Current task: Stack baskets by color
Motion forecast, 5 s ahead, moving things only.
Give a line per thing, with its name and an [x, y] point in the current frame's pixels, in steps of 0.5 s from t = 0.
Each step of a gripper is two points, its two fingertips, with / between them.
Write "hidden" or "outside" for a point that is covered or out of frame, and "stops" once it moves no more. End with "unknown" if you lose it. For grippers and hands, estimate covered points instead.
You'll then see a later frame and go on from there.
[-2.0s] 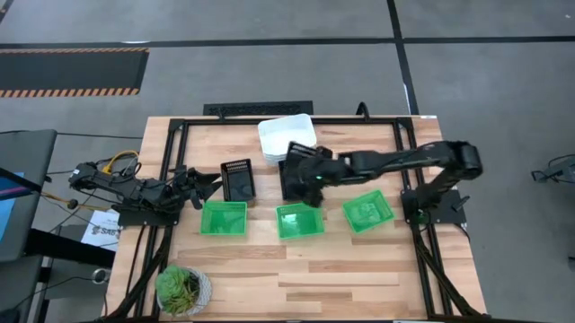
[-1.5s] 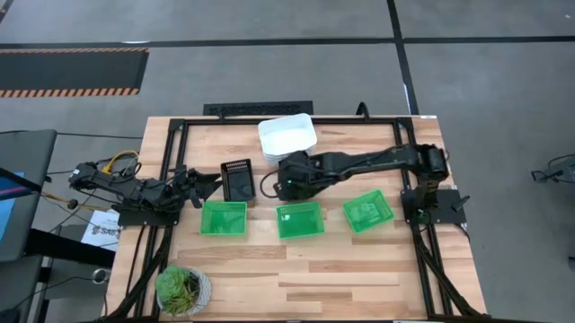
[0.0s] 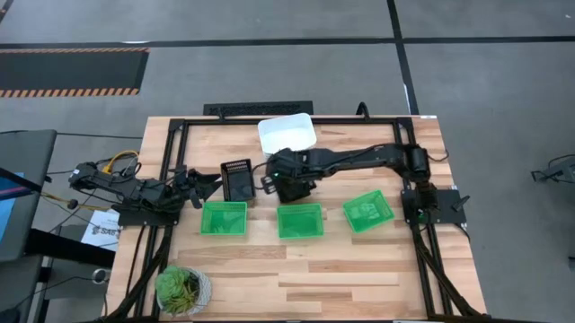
robot's right gripper: [280, 177]/[281, 177] [282, 181]/[283, 181] [281, 182]/[286, 178] [315, 193]/[322, 187] [285, 204]/[292, 197] [257, 193]/[263, 188] [252, 188]/[259, 184] [250, 189]/[256, 185] [249, 186]/[253, 183] stops

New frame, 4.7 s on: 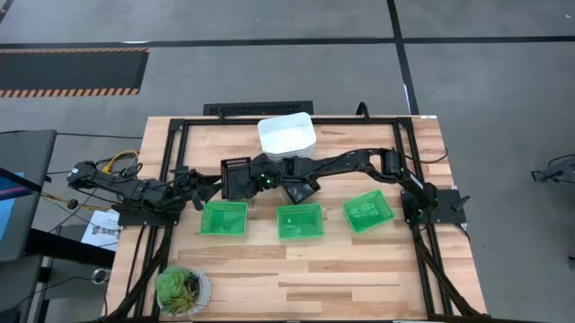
black plastic basket: [237, 179] [234, 182] [239, 174] [268, 176] [301, 186] [293, 181] stops
robot's right gripper: [245, 183]/[253, 179] [246, 184]/[252, 181] [246, 177]/[246, 177] [289, 164]/[289, 164] [317, 186]/[317, 186] [305, 177]/[306, 176] [304, 183]/[305, 182] [302, 182]/[310, 177] [340, 200]/[349, 195] [343, 224]/[353, 220] [347, 220]/[348, 220]

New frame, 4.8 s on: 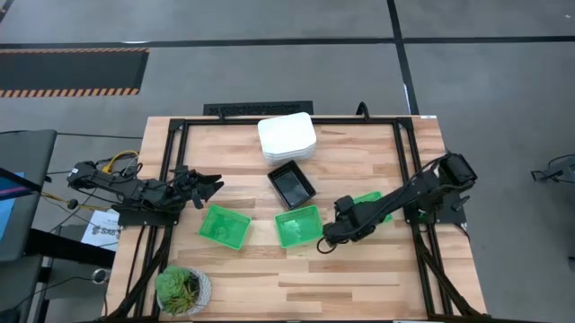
green plastic basket: [367, 212] [354, 207] [336, 202] [317, 211] [307, 218] [306, 219] [305, 222] [304, 225] stops
robot's right gripper: [345, 222]/[350, 220] [341, 215]/[342, 215] [327, 210]/[327, 210] [306, 222]/[306, 222] [293, 230]/[293, 230] [295, 230]/[297, 229] [294, 231]/[298, 228] [293, 232]/[298, 228] [282, 233]/[288, 228] [250, 223]/[251, 215] [242, 243]/[237, 233]

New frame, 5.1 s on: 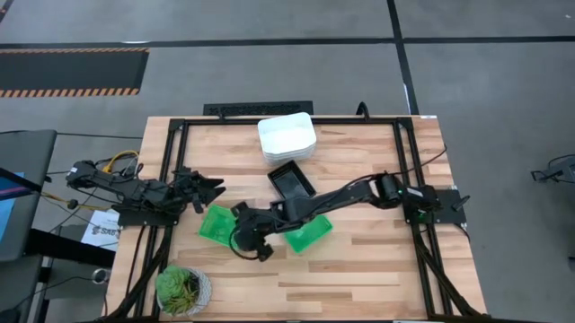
green plastic basket: [225, 227] [234, 226] [238, 224] [238, 224] [238, 224] [238, 224] stops
robot's right gripper: [240, 243]/[234, 232] [245, 241]/[238, 230] [248, 241]/[243, 231] [253, 237]/[249, 227] [254, 231]/[247, 222] [241, 227]/[233, 221] [238, 223]/[229, 218] [234, 224]/[226, 220] [231, 223]/[226, 220] [227, 223]/[227, 223] [234, 224]/[234, 224]

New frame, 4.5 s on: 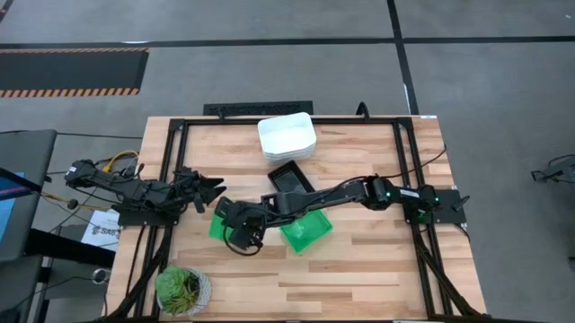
green plastic basket: [233, 229] [237, 229] [242, 229] [246, 229] [246, 229] [246, 228] [243, 231] [289, 203] [302, 209] [304, 224] [304, 226]
robot's right gripper: [227, 223]/[227, 223] [234, 224]/[234, 224] [240, 226]/[240, 226] [243, 223]/[243, 222] [244, 225]/[241, 220] [242, 225]/[236, 215] [239, 214]/[239, 213] [308, 179]/[308, 178] [342, 187]/[343, 187] [320, 215]/[320, 215] [322, 215]/[322, 215]

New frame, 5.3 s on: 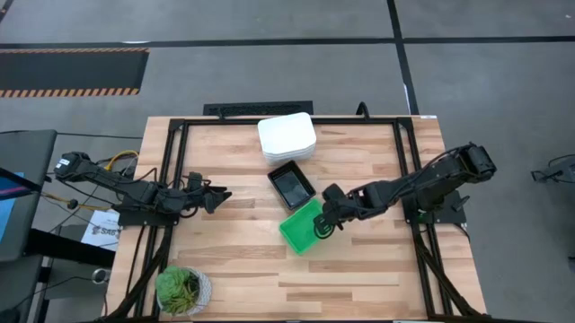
green plastic basket: [305, 226] [304, 229] [304, 232] [304, 236] stops
robot's left gripper: [227, 188]/[232, 193] [227, 189]/[232, 193] [227, 189]/[232, 193] [227, 189]/[232, 193] [227, 188]/[232, 192] [227, 188]/[232, 192] [222, 173]/[223, 182] [215, 174]/[217, 184] [220, 181]/[222, 191] stops
robot's right gripper: [320, 215]/[322, 214] [318, 220]/[320, 218] [316, 221]/[319, 219] [315, 219]/[318, 215] [315, 227]/[319, 221] [311, 227]/[318, 218] [318, 195]/[321, 183] [337, 192]/[339, 179] [347, 183]/[350, 171] [368, 181]/[369, 170] [360, 180]/[363, 169]

